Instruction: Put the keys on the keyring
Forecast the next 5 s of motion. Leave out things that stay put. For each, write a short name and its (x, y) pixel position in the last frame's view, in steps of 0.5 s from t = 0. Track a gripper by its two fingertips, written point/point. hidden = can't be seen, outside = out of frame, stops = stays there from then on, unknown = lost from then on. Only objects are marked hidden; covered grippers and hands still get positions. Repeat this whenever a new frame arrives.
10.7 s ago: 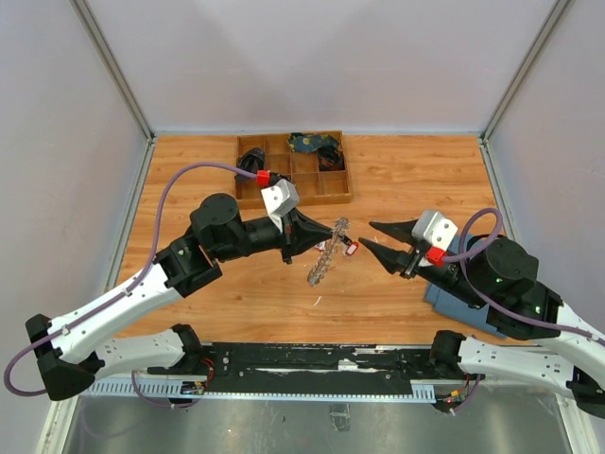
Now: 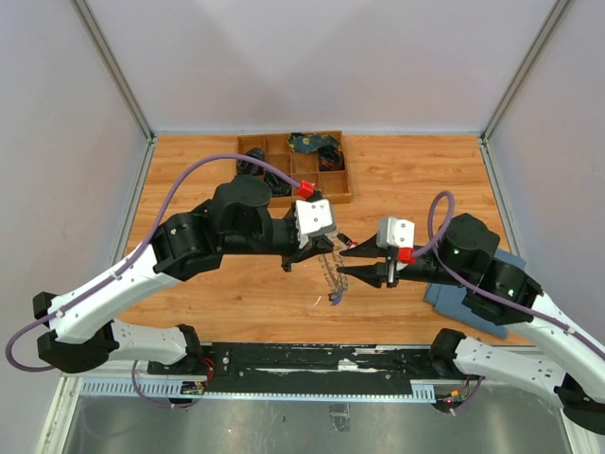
large metal keyring with blue tag: (333, 271) (334, 271) (336, 271) (337, 271) (338, 271) (340, 271) (341, 270) (343, 270) stops
robot's left gripper: (334, 249)/(334, 249) (327, 254)/(327, 254) (327, 249)/(327, 249) (331, 270)/(331, 270) (331, 268)/(331, 268) (335, 269)/(335, 269) (334, 271)/(334, 271) (320, 261)/(321, 267) (324, 257)/(325, 267) (314, 232)/(323, 249) (269, 217)/(282, 221)
robot's right gripper: (337, 267)/(339, 254) (339, 266)/(341, 255) (342, 257)/(344, 245) (347, 262)/(349, 250) (341, 275)/(341, 265) (336, 272)/(336, 262) (330, 268)/(330, 266) (334, 265)/(334, 265) (339, 264)/(339, 264) (344, 253)/(345, 253) (347, 245)/(347, 245)

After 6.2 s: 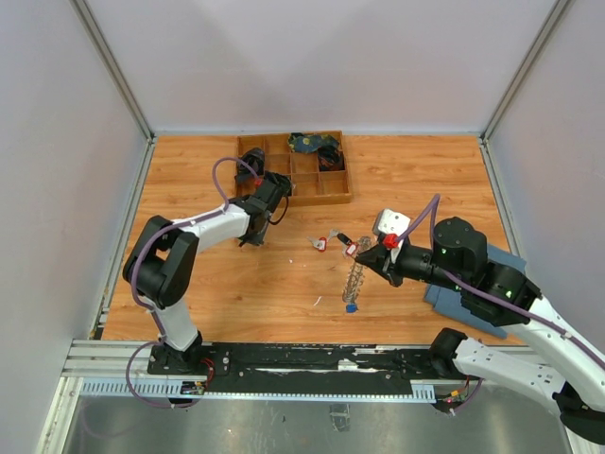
large metal keyring with blue tag: (356, 273) (347, 280) (346, 274) (353, 275) (340, 276) (351, 267) (345, 276) (342, 268) (343, 272) (345, 260) (344, 266)
key with green tag: hidden (238, 238) (238, 238) hidden (298, 209) (330, 236) (337, 250) (334, 242) (340, 245) stops
robot's left gripper: (243, 238)/(249, 240) (242, 236)/(247, 238) (243, 237)/(243, 237) (251, 216)/(251, 216) (293, 203)/(293, 203) (331, 232)/(331, 232) (336, 247)/(336, 247) (333, 234)/(333, 234) (339, 239)/(339, 239) stops
robot's right gripper: (356, 257)/(356, 257) (353, 261)/(353, 261) (353, 262)/(353, 262) (353, 258)/(353, 258) (345, 256)/(345, 256) (355, 253)/(355, 253) (349, 255)/(349, 254) (348, 241)/(348, 241) stops

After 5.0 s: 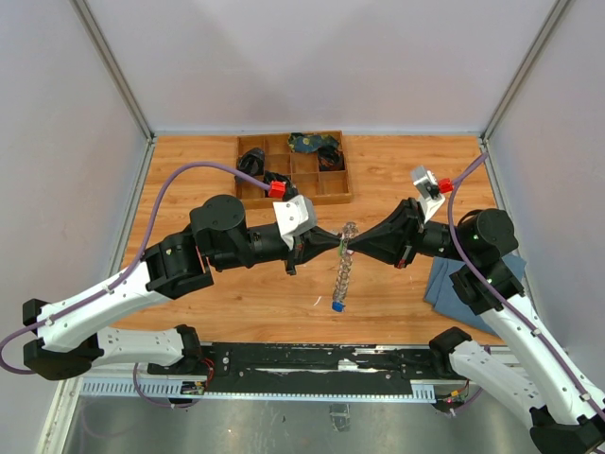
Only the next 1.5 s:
large metal keyring with blue tag: (344, 266) (348, 262) (353, 259) (355, 254)
robot's right gripper: (349, 241)/(349, 241) (350, 238)/(350, 238) (351, 232)/(351, 232) (351, 228)/(351, 228)

